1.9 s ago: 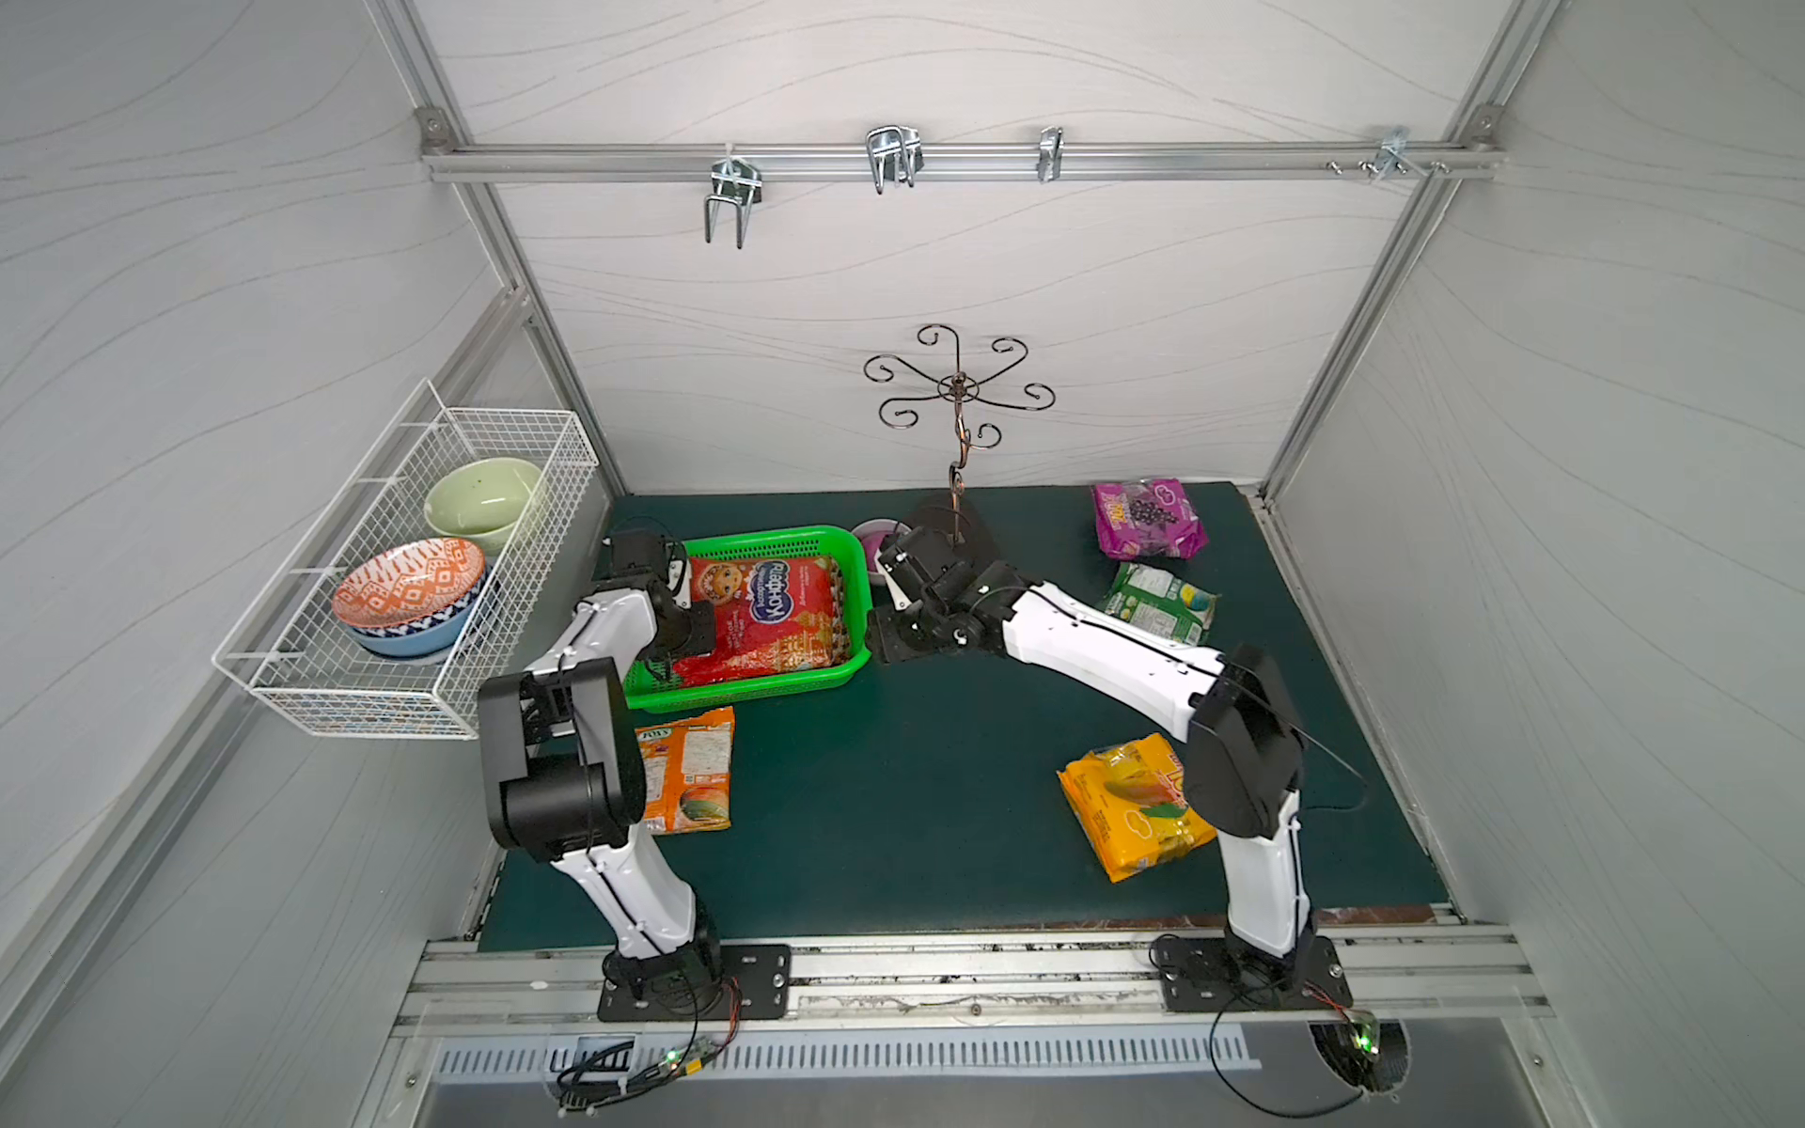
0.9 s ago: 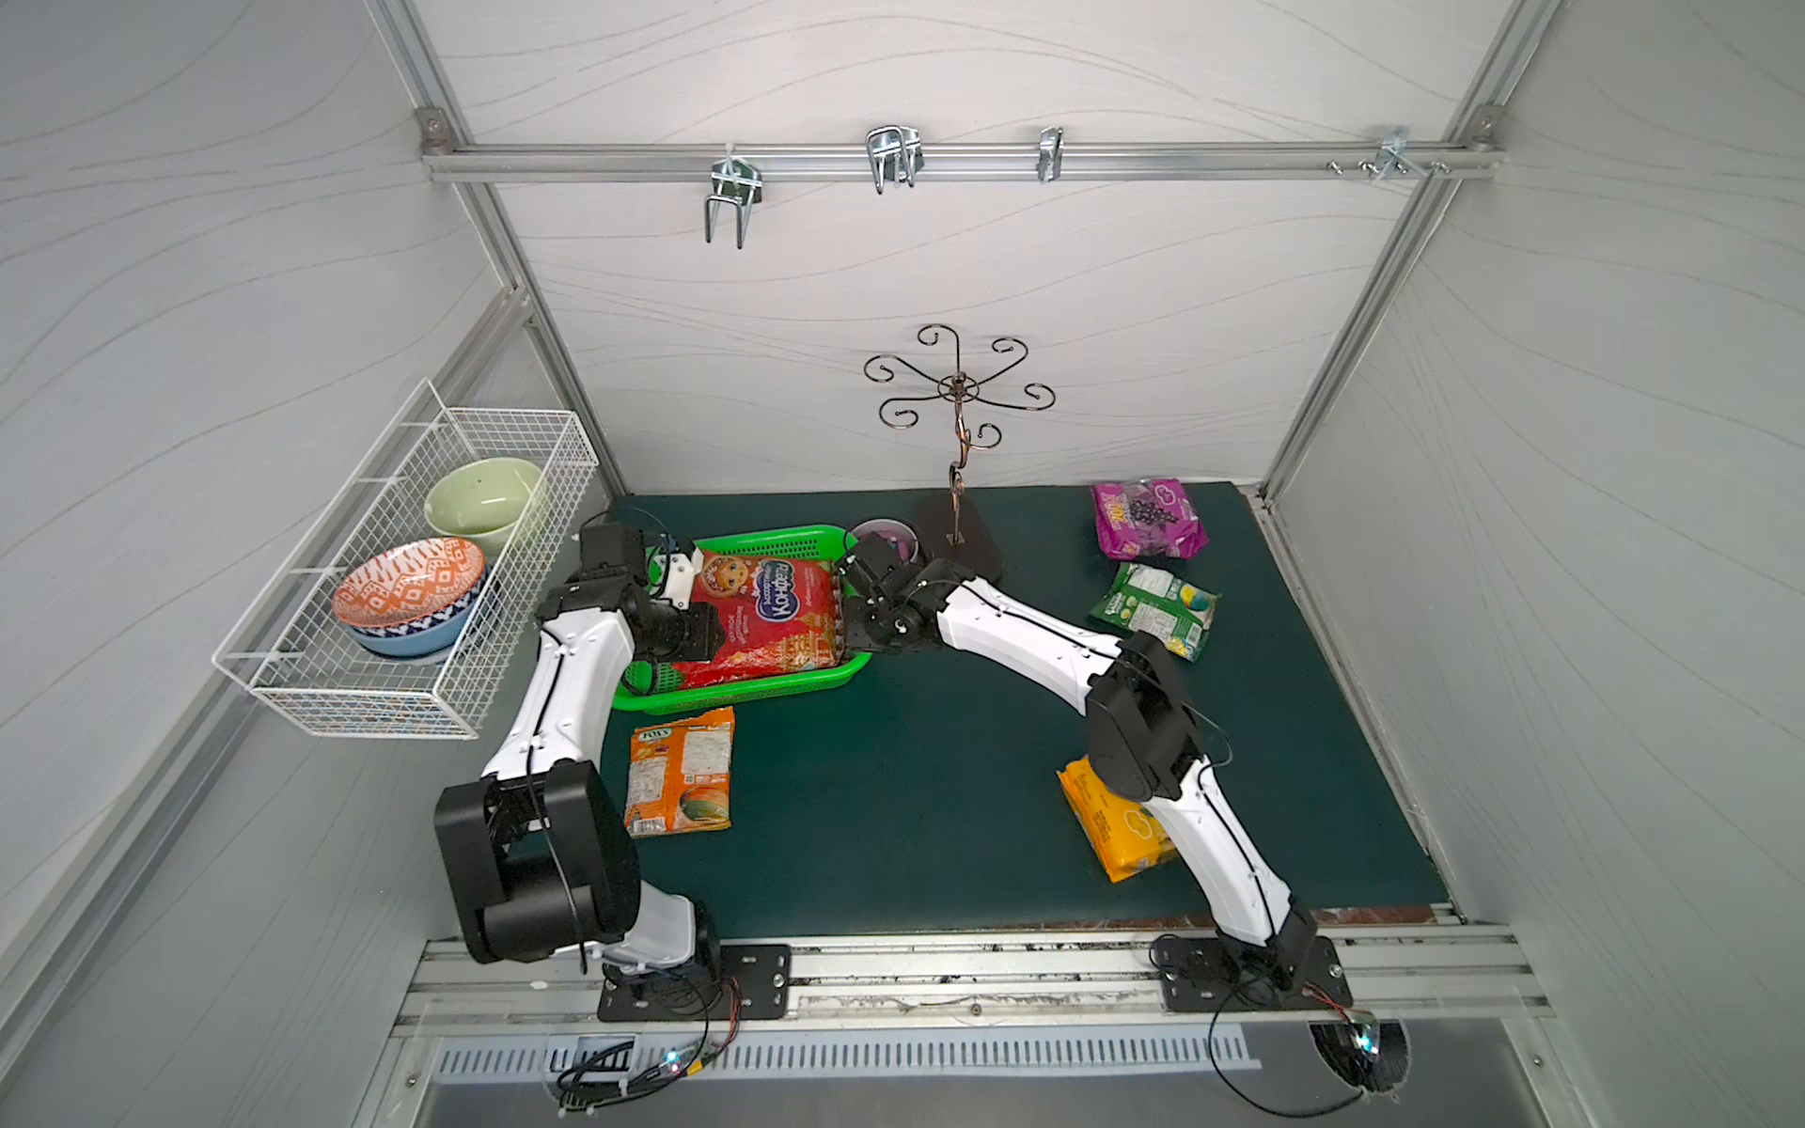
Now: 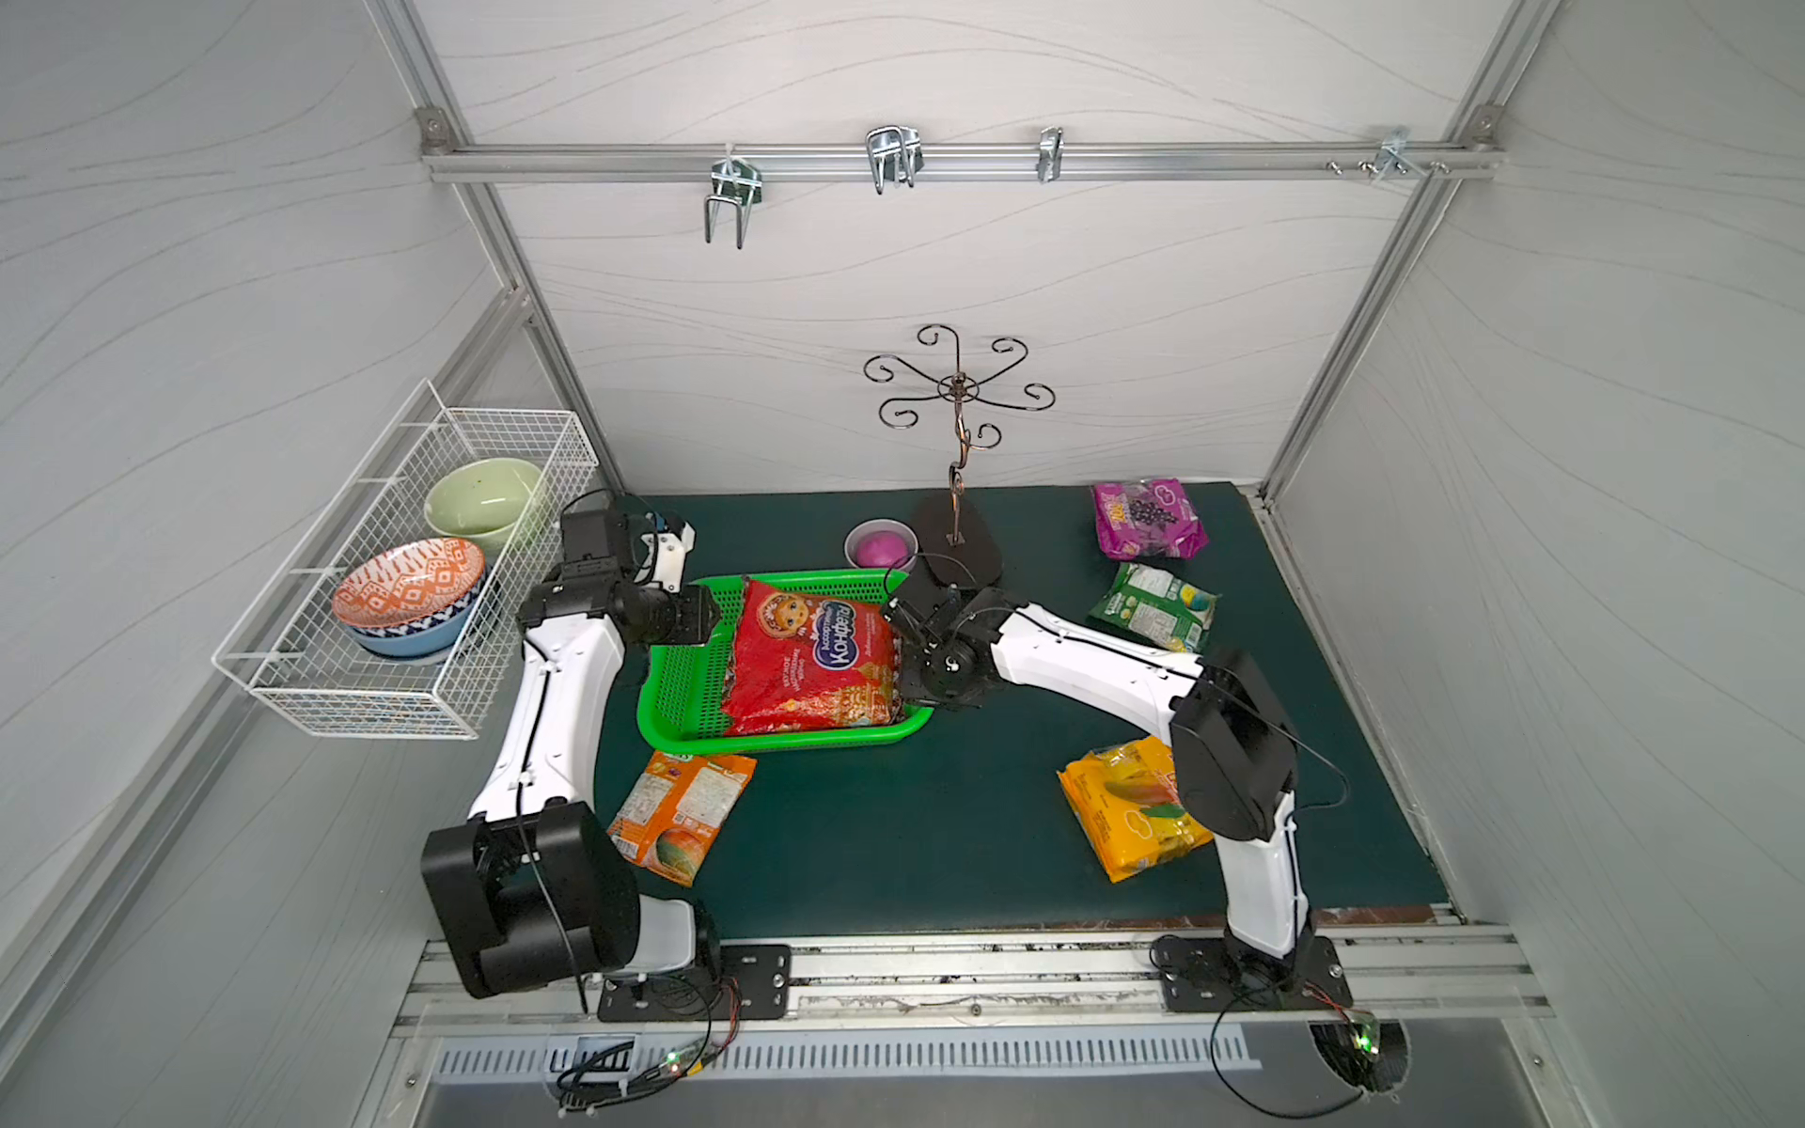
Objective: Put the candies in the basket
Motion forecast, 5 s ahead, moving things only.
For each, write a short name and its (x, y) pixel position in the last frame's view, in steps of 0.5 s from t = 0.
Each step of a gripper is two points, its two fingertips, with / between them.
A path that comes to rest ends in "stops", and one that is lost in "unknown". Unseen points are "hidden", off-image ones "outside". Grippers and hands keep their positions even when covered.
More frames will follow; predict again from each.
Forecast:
green plastic basket: (787, 660) (838, 677) (916, 661) (970, 649) stops
red cookie bag: (812, 660) (866, 674) (937, 659) (987, 649) stops
orange Fox's candy bag: (680, 812) (682, 812) (682, 812) (682, 812) (682, 812) (682, 812) (681, 812) (677, 814) (682, 802) (688, 787) (738, 689)
robot's left gripper: (690, 613)/(718, 614) (729, 626)/(756, 631) (748, 626)/(775, 633) (738, 643)/(769, 652) (711, 681)/(745, 694) (709, 734)/(743, 754) (742, 758)/(768, 795) (747, 754)/(767, 794) (753, 777)/(755, 783) (753, 742)/(753, 742) (763, 636)/(763, 636)
robot's right gripper: (922, 692)/(932, 693) (980, 710)/(991, 713) (1077, 698)/(1088, 702) (1087, 679)/(1130, 684) (1061, 693)/(1120, 687) (924, 736)/(964, 693) (950, 710)/(999, 663) (953, 704)/(1004, 657) stops

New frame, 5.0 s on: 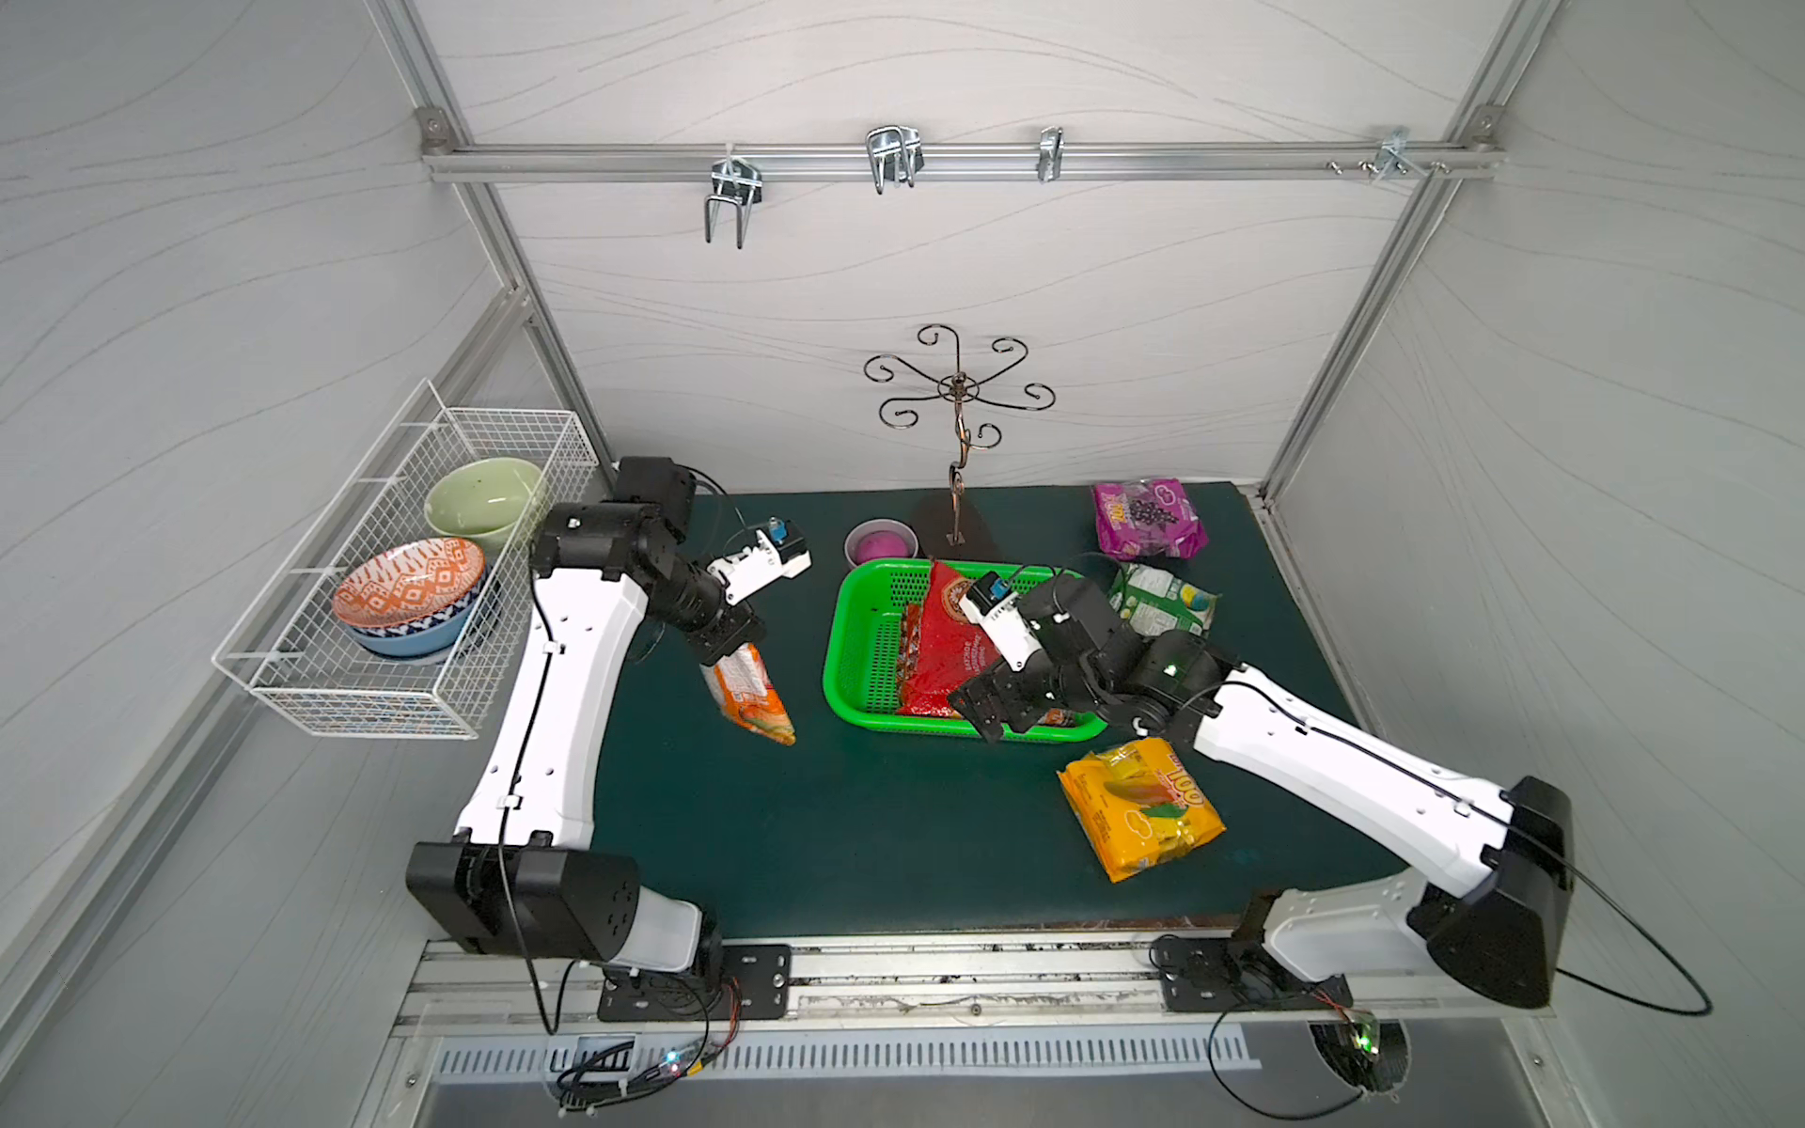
orange Fox's candy bag: (742, 682) (767, 652) (800, 614) (832, 599) (867, 591) (886, 615) (915, 589) (971, 587) (1048, 595) (1074, 622) (1047, 636)
robot's left gripper: (764, 634)/(764, 634) (790, 560)/(790, 560) (832, 537)/(832, 537) (862, 530)/(862, 530) (892, 530)/(892, 530) (903, 561)/(903, 561) (927, 537)/(927, 537) (1001, 513)/(1001, 513) (1090, 549)/(1090, 549) (1102, 560)/(1102, 560) (1032, 592)/(1032, 592)
robot's right gripper: (954, 696)/(1007, 650) (897, 699)/(936, 647) (831, 684)/(863, 611) (830, 646)/(876, 593) (866, 633)/(917, 598) (998, 644)/(1059, 621) (1016, 647)/(1080, 626) (1046, 624)/(1114, 616) (1128, 624)/(1199, 631) (1131, 644)/(1201, 652) (1096, 648)/(1157, 655)

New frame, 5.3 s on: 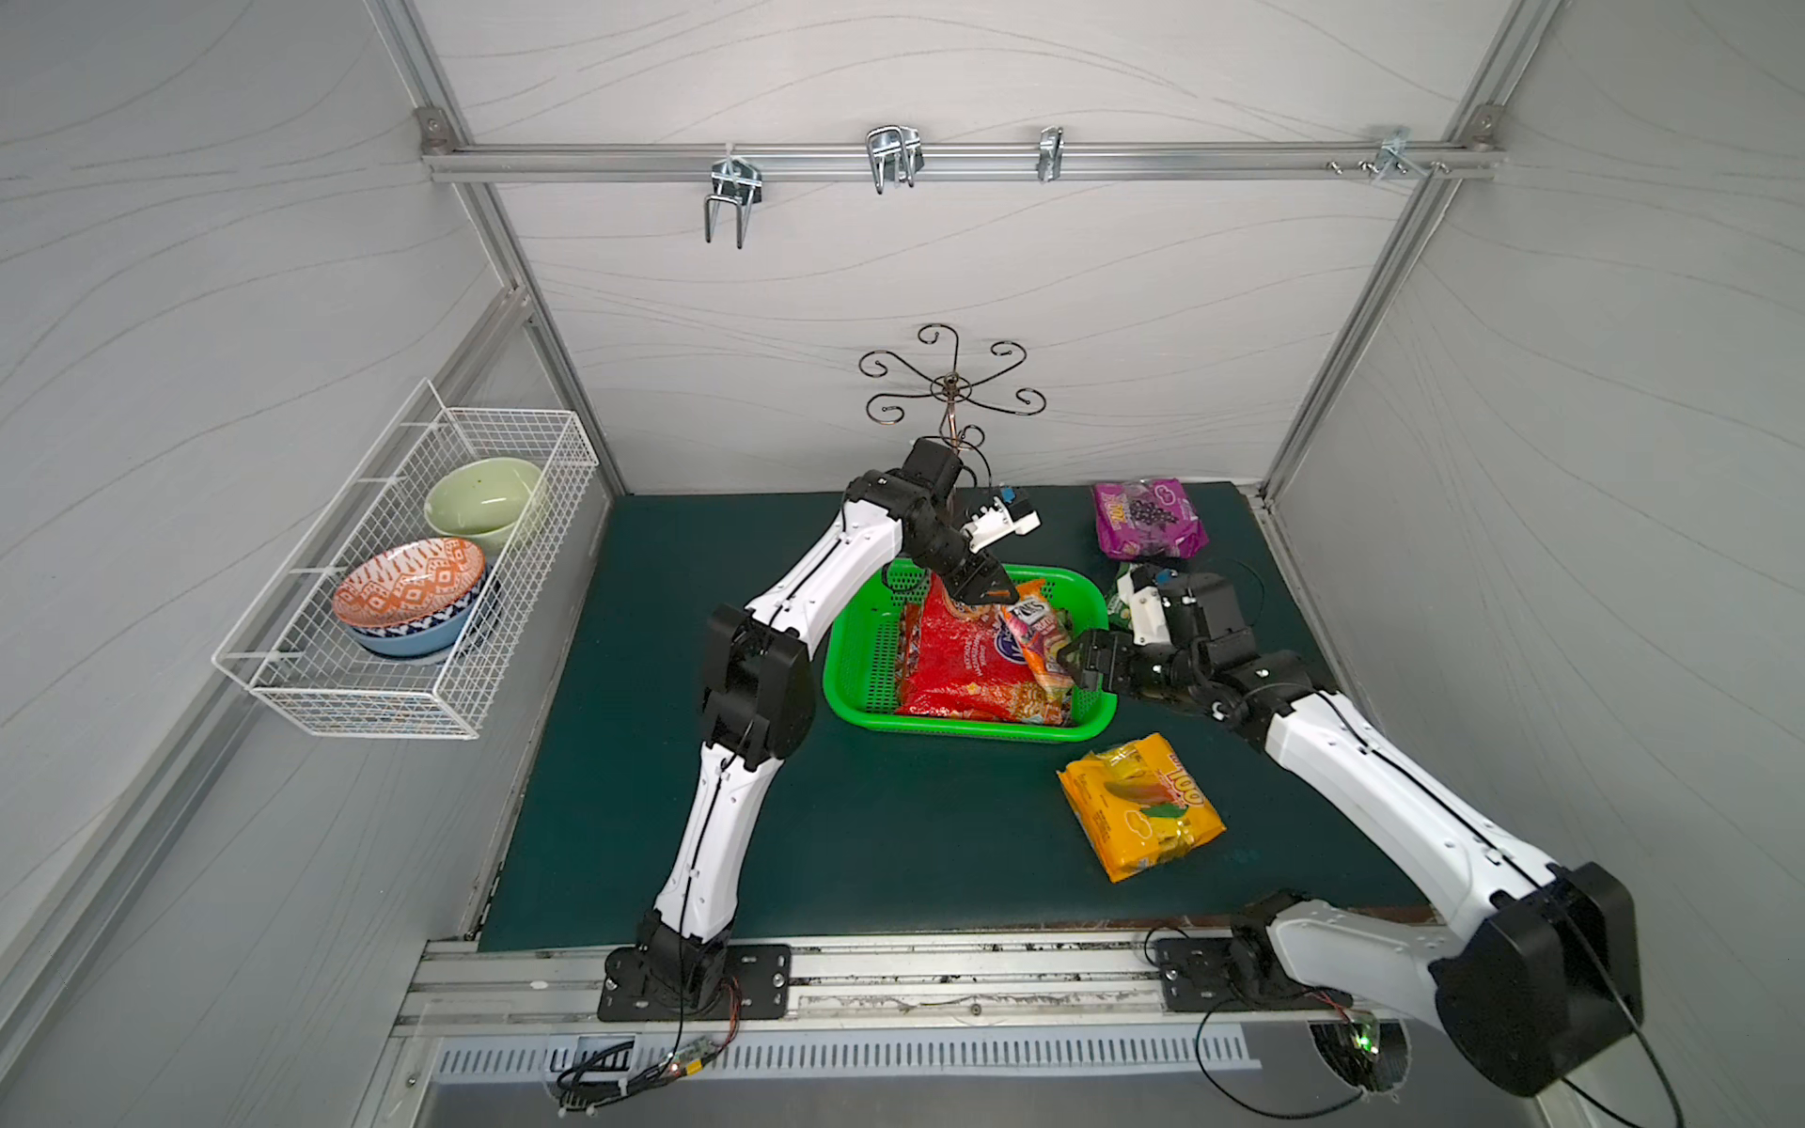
robot's left gripper: (1008, 585)/(1015, 598) (995, 565)/(1009, 585) (997, 581)/(1025, 598) (1006, 631)/(1006, 631) (990, 674)/(1001, 676) (1009, 680)/(1015, 681) (1002, 674)/(1002, 674) (995, 684)/(1002, 687) (991, 678)/(1014, 689) (922, 618)/(965, 643) (911, 639)/(950, 662)
robot's right gripper: (1062, 656)/(1112, 664) (1036, 662)/(1086, 675) (1043, 681)/(1094, 692) (1152, 633)/(1208, 666) (1196, 619)/(1241, 663) (1173, 608)/(1196, 639) (1095, 677)/(1095, 677) (1079, 709)/(1079, 709) (1118, 649)/(1133, 656) (1217, 652)/(1233, 672) (1209, 637)/(1221, 652)

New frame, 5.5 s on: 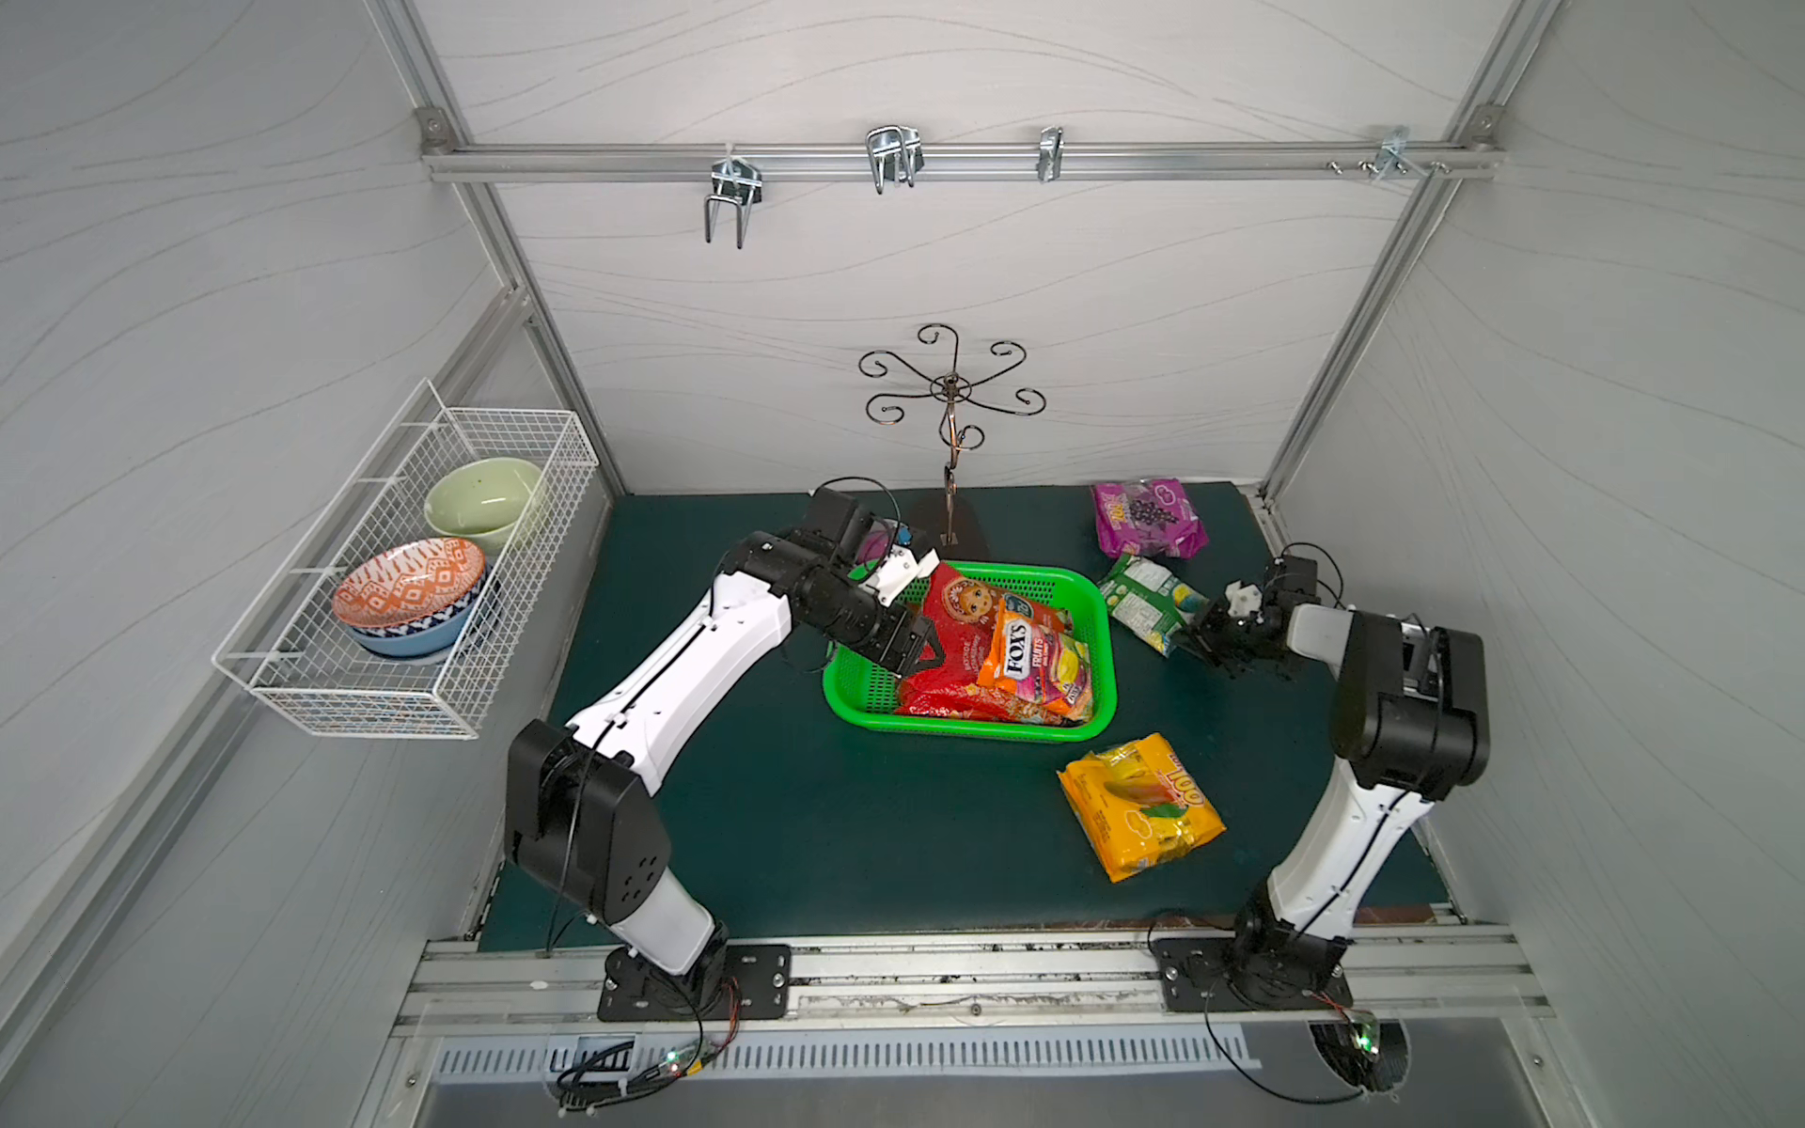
green candy bag: (1154, 603) (1154, 603) (1154, 603) (1162, 601) (1160, 566) (1124, 567) (1083, 556) (1083, 561) (1085, 569) (1040, 592) (1024, 603)
robot's left gripper: (902, 638)/(941, 660) (900, 638)/(939, 661) (898, 641)/(937, 664) (898, 641)/(936, 664) (882, 638)/(921, 659) (869, 637)/(909, 656) (867, 639)/(907, 658) (865, 639)/(906, 658) (864, 640)/(904, 659) stops
robot's right gripper: (1177, 636)/(1180, 640) (1197, 633)/(1200, 637) (1173, 634)/(1180, 644) (1189, 630)/(1189, 630) (1196, 537)/(1196, 537) (1123, 538)/(1123, 538) (1073, 554)/(1073, 554) (1087, 573)/(1087, 573) (1095, 580)/(1095, 580) (1026, 599)/(1026, 599) (994, 603)/(1017, 600)

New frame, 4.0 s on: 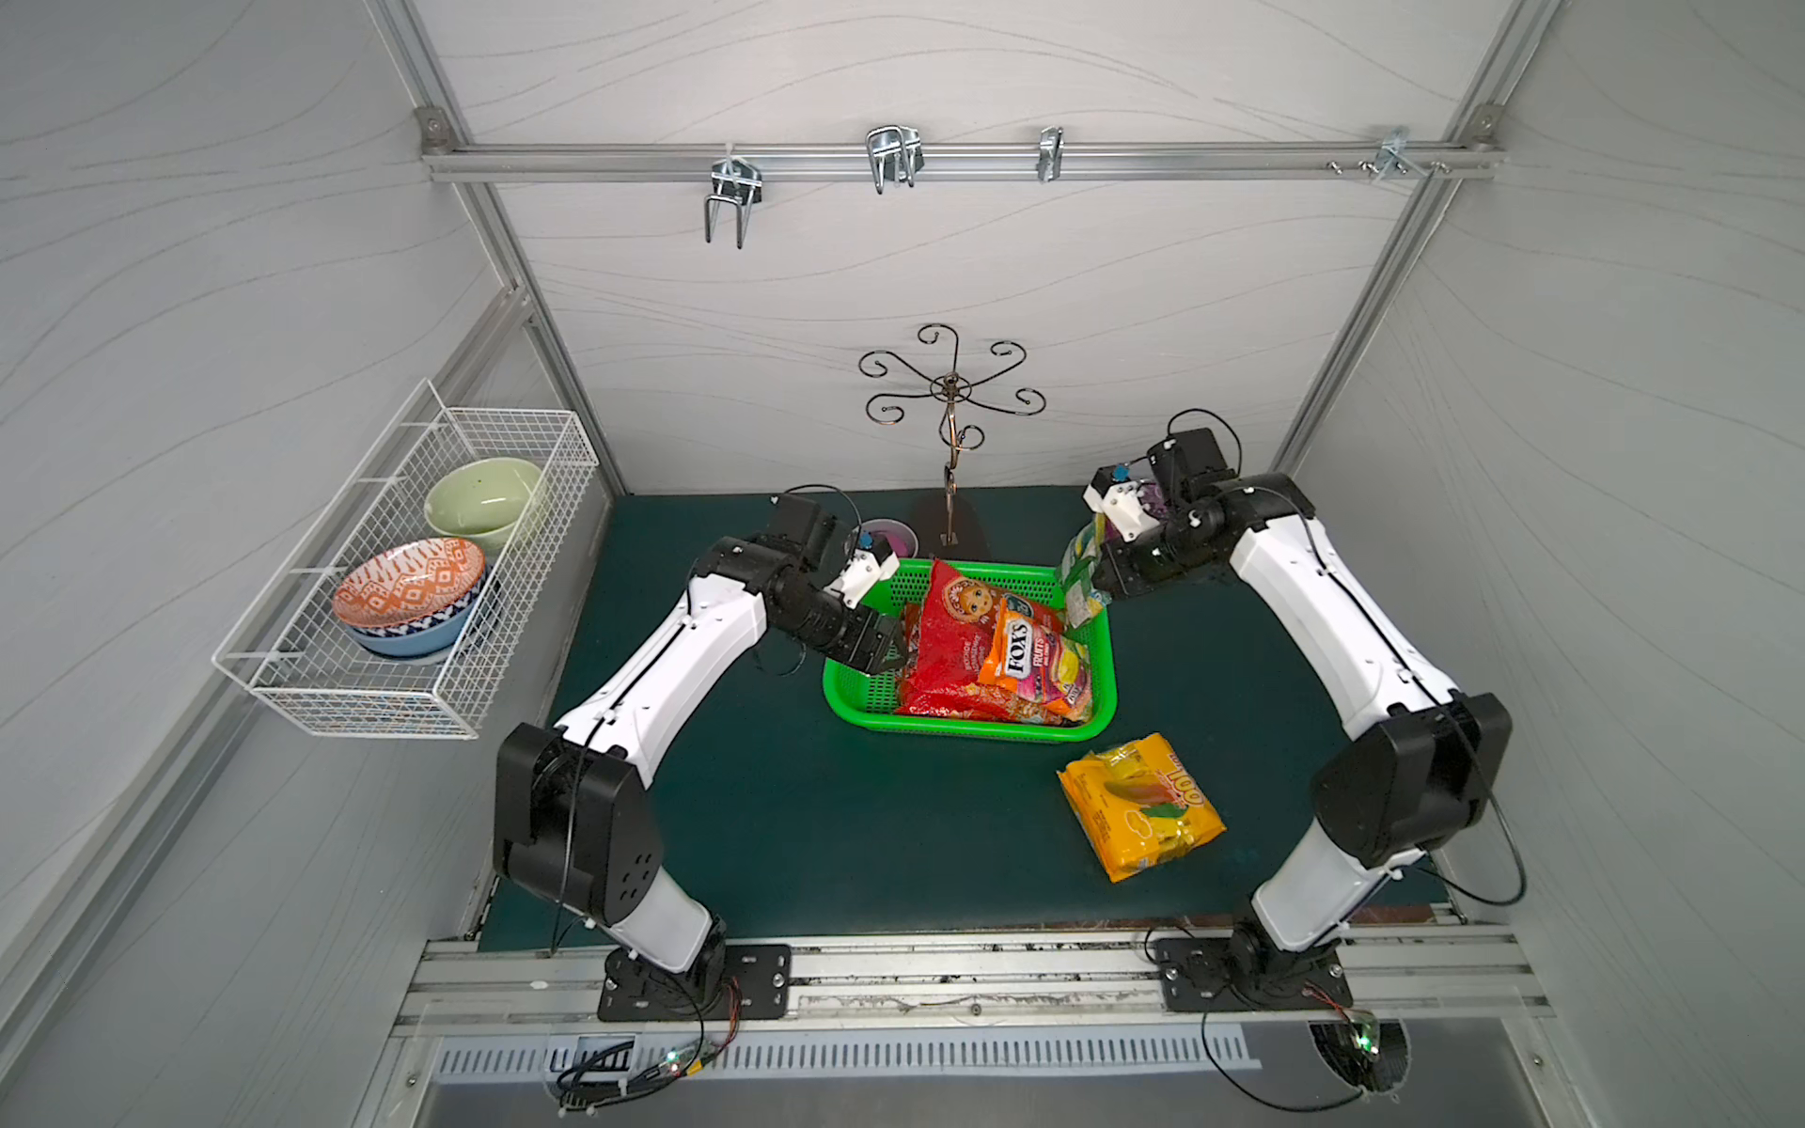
green candy bag: (1086, 570) (1037, 594) stops
robot's left gripper: (864, 640)/(904, 658) (859, 639)/(900, 656) (854, 649)/(894, 663) (855, 649)/(895, 663) (854, 650)/(895, 665) (832, 642)/(881, 663) (838, 643)/(886, 665) (816, 643)/(865, 664) (796, 641)/(846, 657) stops
robot's right gripper: (1096, 582)/(1096, 582) (1018, 602)/(1018, 601) (1003, 599)/(1027, 597) (1049, 591)/(1074, 594) (1070, 572)/(1094, 580) (1149, 586)/(1178, 599) (1143, 729)/(1182, 733) (1070, 825)/(1098, 808) (1075, 839)/(1099, 827) (1091, 838)/(1091, 837) (1092, 793)/(1092, 793)

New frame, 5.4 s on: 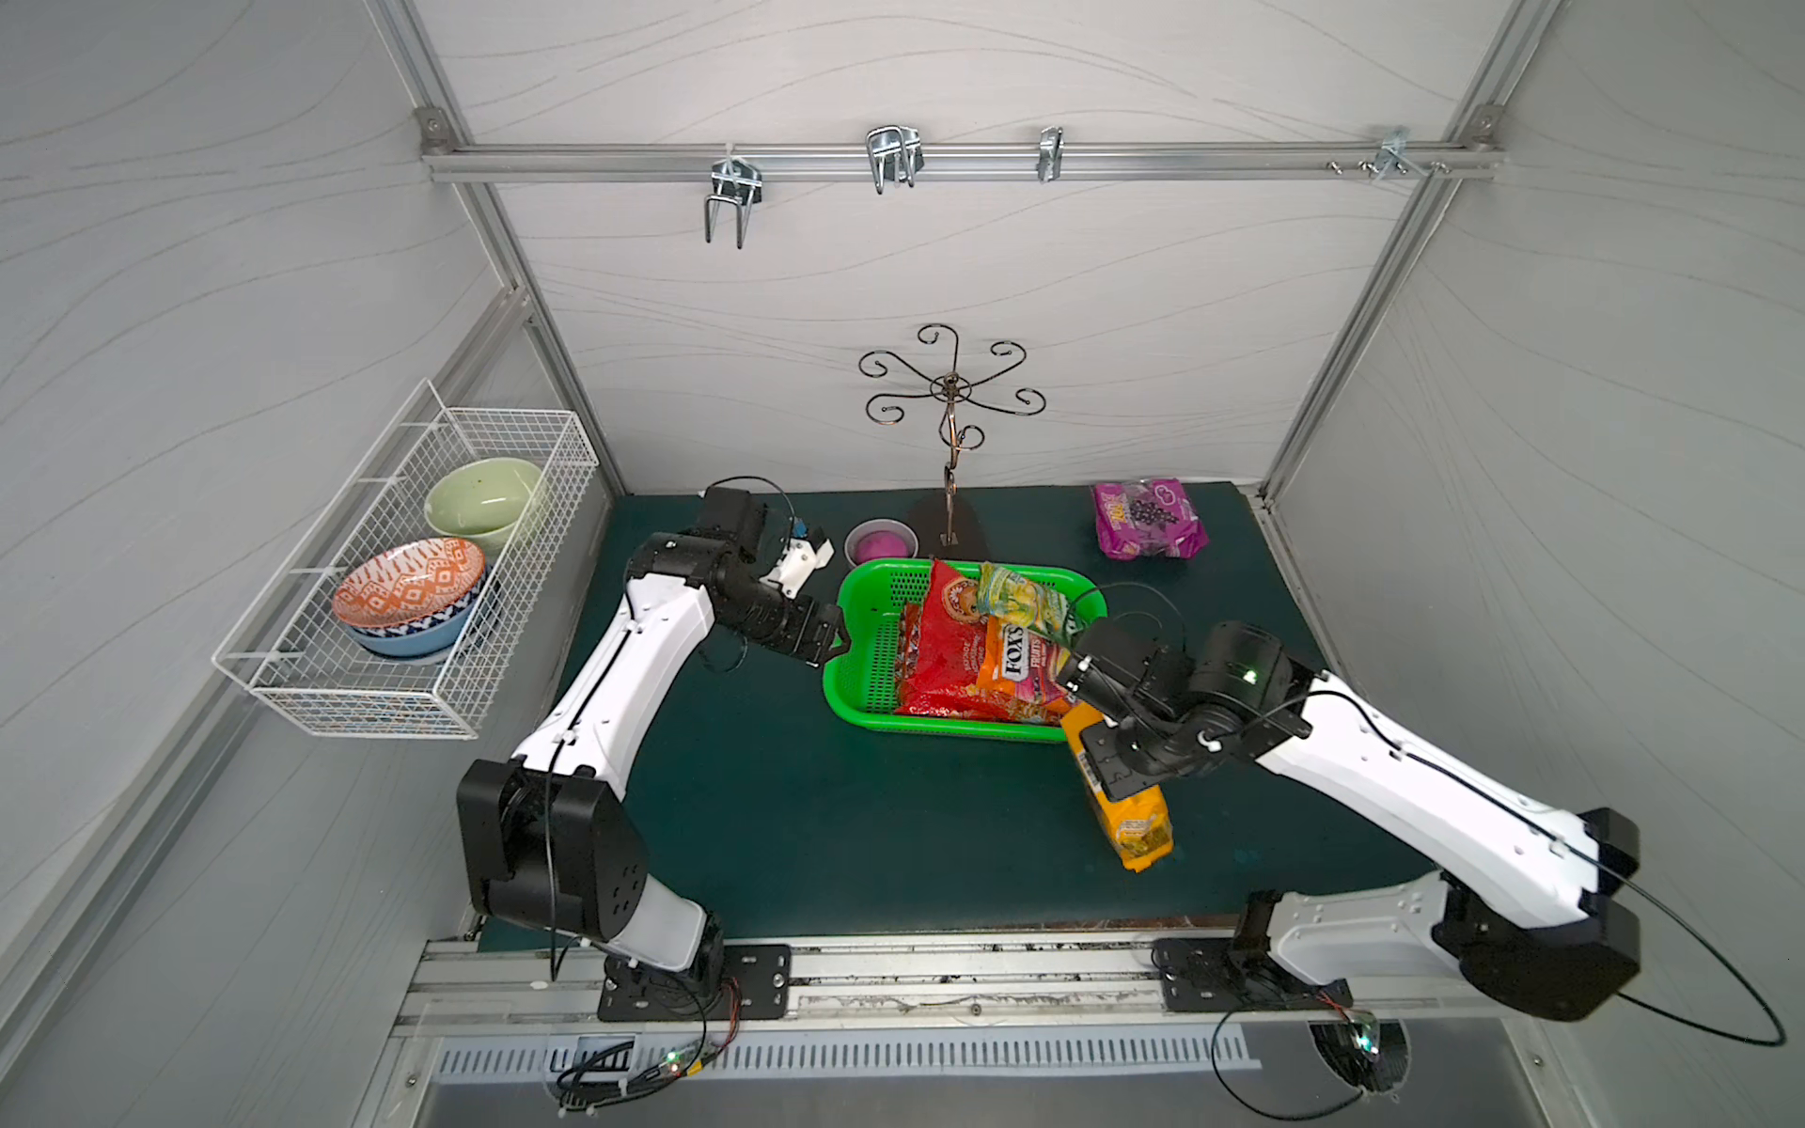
yellow candy bag: (1120, 787) (951, 733) (883, 620) (876, 642) (870, 648) stops
robot's left gripper: (795, 629)/(846, 646) (777, 630)/(830, 646) (751, 630)/(806, 640) (753, 631)/(808, 641) (763, 636)/(815, 641) (778, 615)/(826, 614) (812, 603)/(861, 609) stops
robot's right gripper: (1113, 758)/(1113, 758) (974, 698)/(974, 698) (890, 592)/(890, 592) (875, 625)/(875, 625) (872, 651)/(872, 651) (869, 606)/(901, 611) (1093, 529)/(1127, 541) (1210, 551)/(1247, 590) (1216, 537)/(1228, 554) (1201, 528)/(1211, 543) (1201, 545)/(1201, 545)

